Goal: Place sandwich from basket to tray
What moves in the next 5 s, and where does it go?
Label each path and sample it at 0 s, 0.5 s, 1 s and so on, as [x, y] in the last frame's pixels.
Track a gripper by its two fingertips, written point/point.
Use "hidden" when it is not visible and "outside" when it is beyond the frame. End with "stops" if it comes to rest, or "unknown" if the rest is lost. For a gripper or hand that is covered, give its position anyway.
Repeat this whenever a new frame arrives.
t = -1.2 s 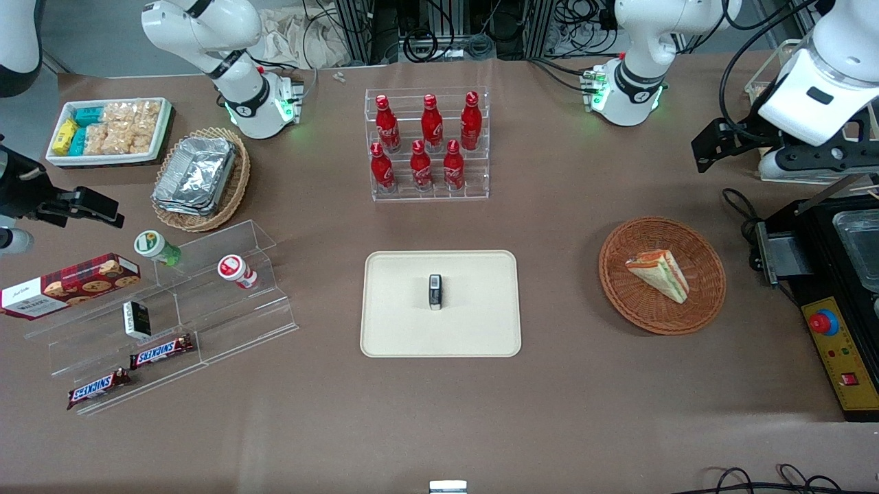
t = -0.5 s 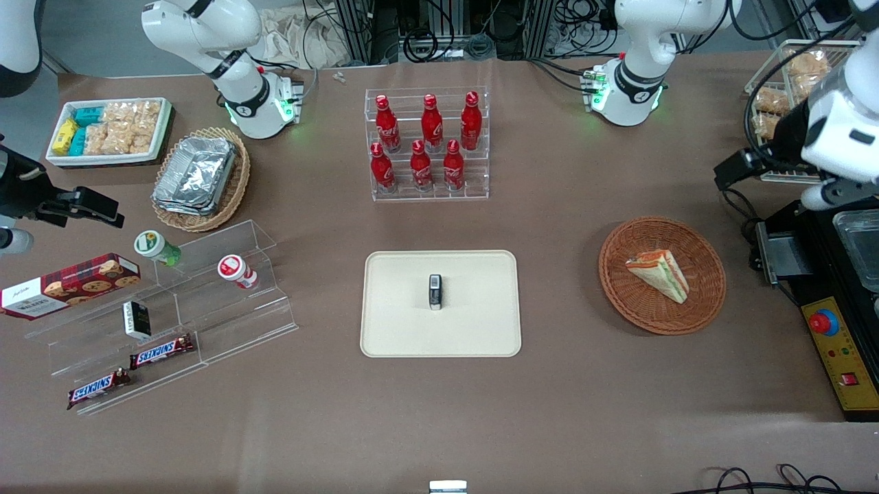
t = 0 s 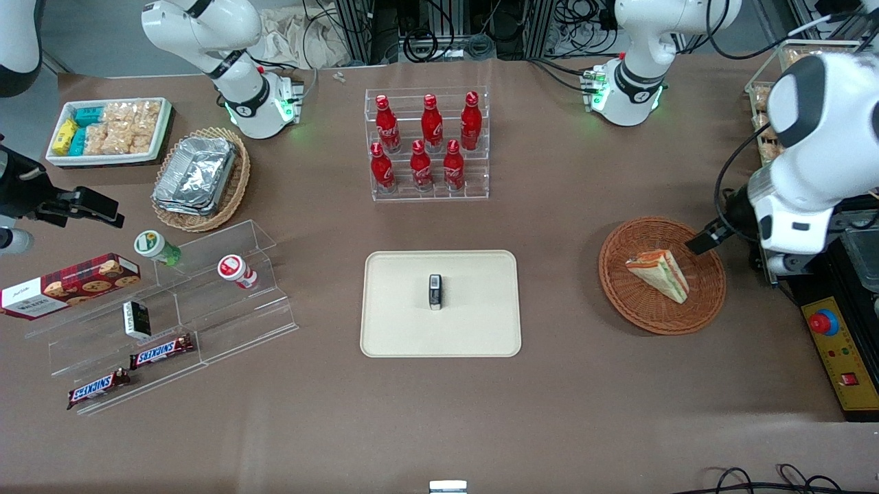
triangular sandwich: [659, 273] [659, 273] [659, 273] [659, 273] [661, 271] [632, 264] [571, 255] [527, 281] [505, 298] stops
gripper: [692, 248]/[726, 220] [665, 261]/[687, 231] [667, 277]/[686, 247] [659, 280]/[677, 251] [655, 275]/[663, 262] [662, 249]/[671, 243] [569, 230]/[578, 229] [519, 260]/[527, 260] [496, 284]/[504, 284] [493, 288]/[509, 288] [470, 282]/[511, 279]

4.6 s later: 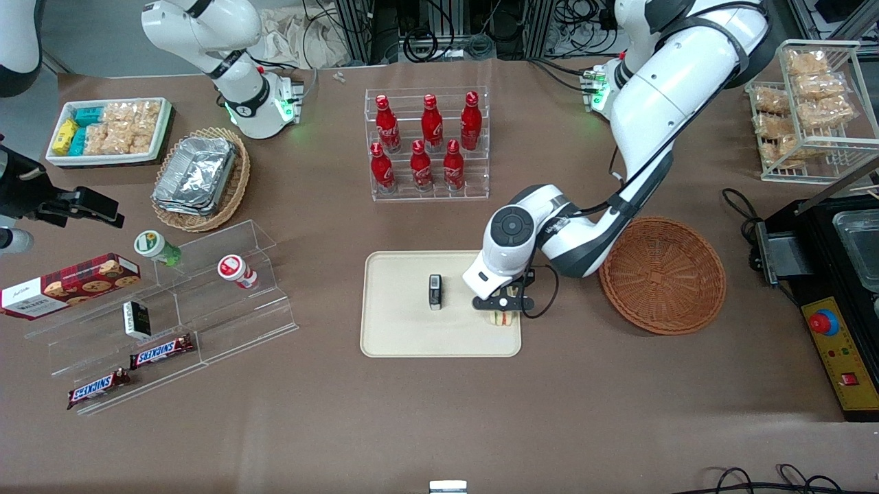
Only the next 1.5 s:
gripper: [487, 288]/[510, 288] [474, 271]/[517, 266] [579, 231]/[629, 223] [708, 185]/[764, 179]

